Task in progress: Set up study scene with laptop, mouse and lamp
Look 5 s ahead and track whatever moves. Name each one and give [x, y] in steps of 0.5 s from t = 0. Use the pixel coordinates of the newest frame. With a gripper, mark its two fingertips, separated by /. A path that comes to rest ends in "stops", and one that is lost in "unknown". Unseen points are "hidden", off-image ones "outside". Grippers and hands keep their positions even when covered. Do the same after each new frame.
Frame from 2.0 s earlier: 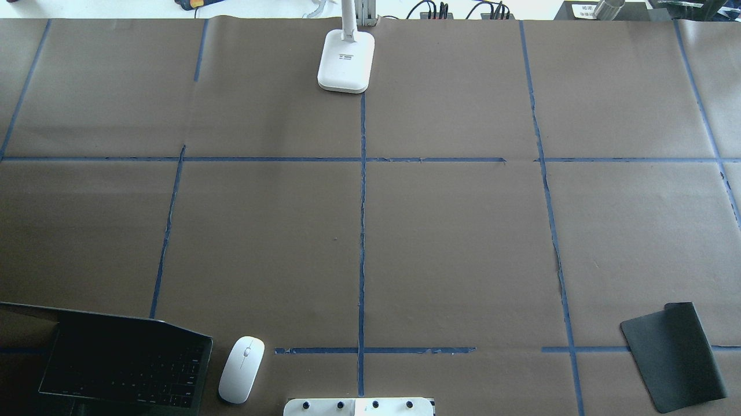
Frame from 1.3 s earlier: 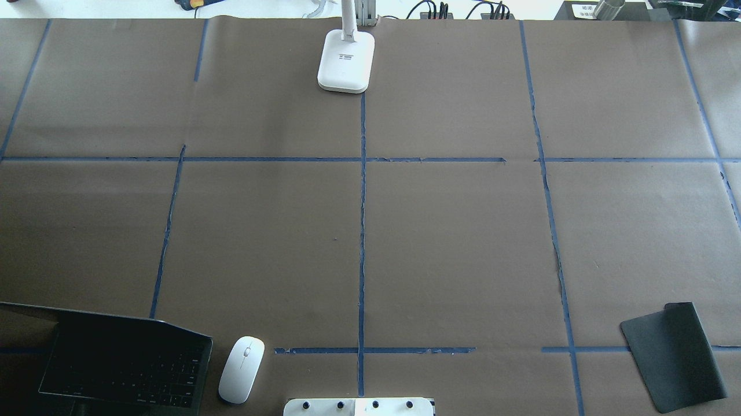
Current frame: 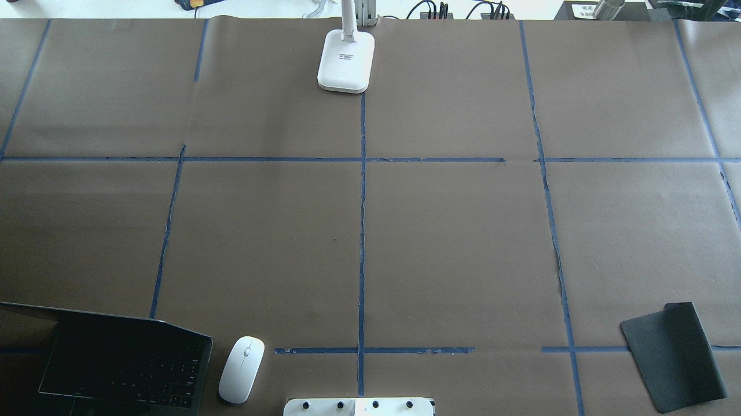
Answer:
robot's left gripper: outside outside outside outside [3, 298]/[48, 239] [36, 318]/[71, 257] [54, 339]/[85, 279] [60, 354]/[90, 293] [65, 362]/[95, 303] [71, 366]/[97, 316] [84, 335]/[88, 329]

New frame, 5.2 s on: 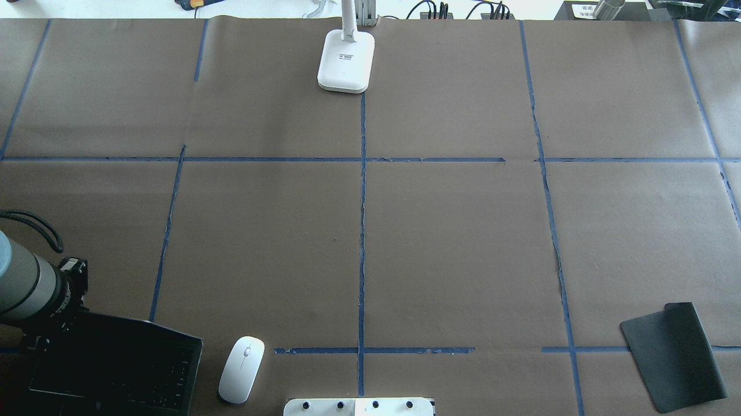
gray open laptop: [106, 364] [95, 324] [125, 237] [170, 186] [242, 164] [291, 165] [323, 176] [347, 179] stops
robot's left gripper: [78, 316]/[80, 313] [56, 261]/[57, 258] [89, 181]/[90, 178] [145, 128]/[146, 125] [221, 97]/[221, 94] [294, 106]/[294, 103] [332, 123]/[331, 120] [354, 123]/[353, 120] [354, 120]/[354, 117] [356, 130]/[353, 107] [326, 151]/[329, 101]

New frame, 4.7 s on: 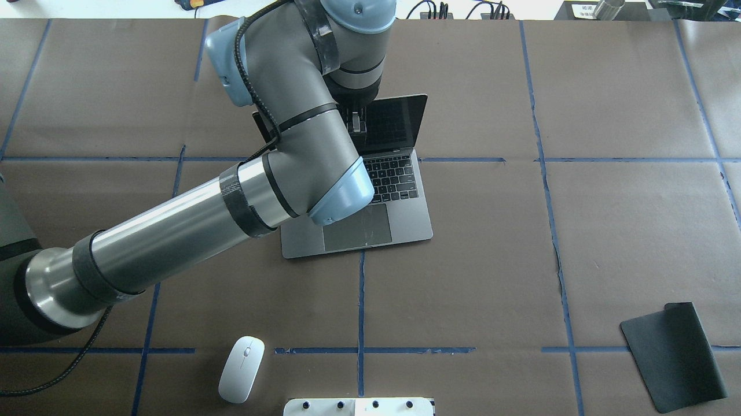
black mouse pad: [674, 357] [674, 357] [674, 357] [674, 357] [674, 357] [674, 357] [674, 357] [674, 357] [674, 357] [678, 356] [662, 344]
robot's left gripper: [351, 139]/[348, 99] [300, 161]/[310, 110] [233, 203]/[266, 154] [209, 251]/[258, 214] [191, 271]/[246, 241] [191, 275]/[247, 244] [195, 293]/[251, 264] [197, 313]/[255, 287] [199, 319]/[256, 292] stops
robot's right gripper: outside outside outside [732, 166]/outside [670, 217]/[712, 227] [679, 287]/[721, 290] [691, 326]/[734, 327] [693, 345]/[736, 344] [693, 358]/[732, 356] [703, 361]/[711, 360] [694, 352]/[695, 352]

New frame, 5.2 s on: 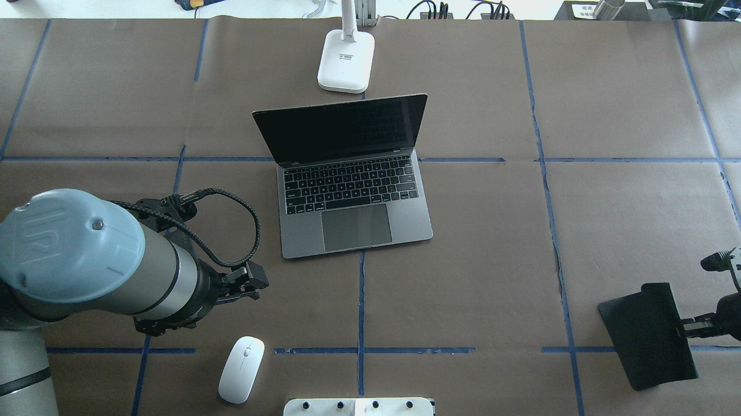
black mouse pad: [648, 336] [589, 295] [529, 254] [491, 217] [472, 192] stops
robot's left gripper: [196, 319]/[254, 293] [195, 318]/[253, 292] [195, 314]/[252, 288] [192, 312]/[249, 285] [190, 309]/[247, 282] [185, 311]/[242, 285] [179, 321]/[238, 302] [188, 341]/[244, 337] [206, 353]/[256, 354] [209, 368]/[258, 370] [214, 369]/[262, 371]
robot's right gripper: [677, 340]/[678, 340] [614, 296]/[615, 296] [551, 258]/[551, 258] [499, 212]/[499, 212] [494, 195]/[495, 195] [487, 193]/[513, 193] [504, 170]/[541, 173] [536, 153]/[580, 158] [588, 137]/[636, 136] [609, 137]/[657, 133] [612, 136]/[660, 132]

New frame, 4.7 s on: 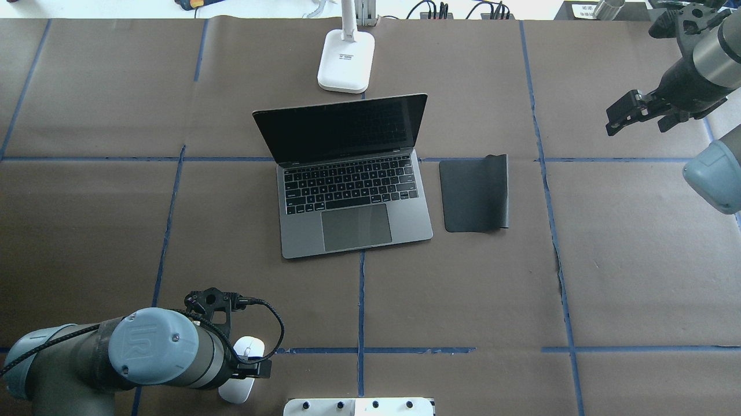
white computer mouse: [241, 370] [241, 370] [242, 370] [246, 363] [255, 341] [304, 307] [378, 267] [451, 226] [464, 206] [471, 191] [472, 188]
robot's left gripper: [210, 369]/[258, 371] [218, 368]/[265, 370] [220, 368]/[266, 370] [229, 369]/[261, 371] [233, 353]/[265, 354] [283, 298]/[314, 299] [361, 261]/[393, 260] [435, 225]/[467, 221] [455, 200]/[485, 196] [455, 189]/[485, 185] [457, 187]/[486, 183]
robot's right gripper: [611, 137]/[659, 133] [613, 136]/[660, 132] [613, 135]/[661, 132] [612, 134]/[659, 131] [618, 132]/[666, 129] [655, 142]/[703, 136] [733, 170]/outside outside outside stops

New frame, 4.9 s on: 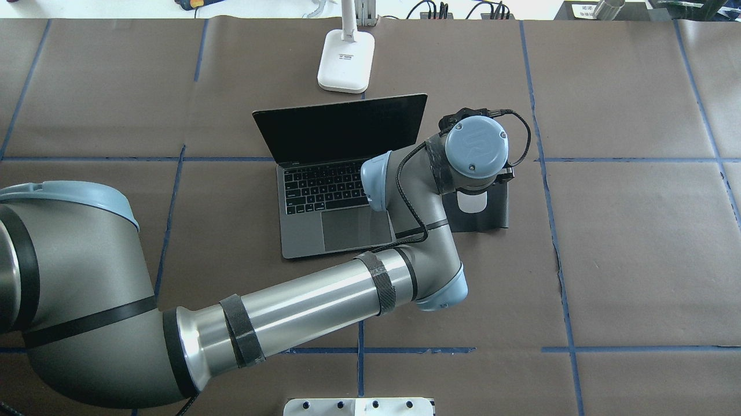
robot's left gripper: [456, 187]/[485, 183] [458, 186]/[487, 182] [458, 186]/[494, 180] [457, 184]/[501, 176] [446, 195]/[490, 187] [392, 214]/[438, 206] [304, 203]/[351, 194] [204, 180]/[254, 178] [111, 169]/[160, 170] outside/[43, 162] outside

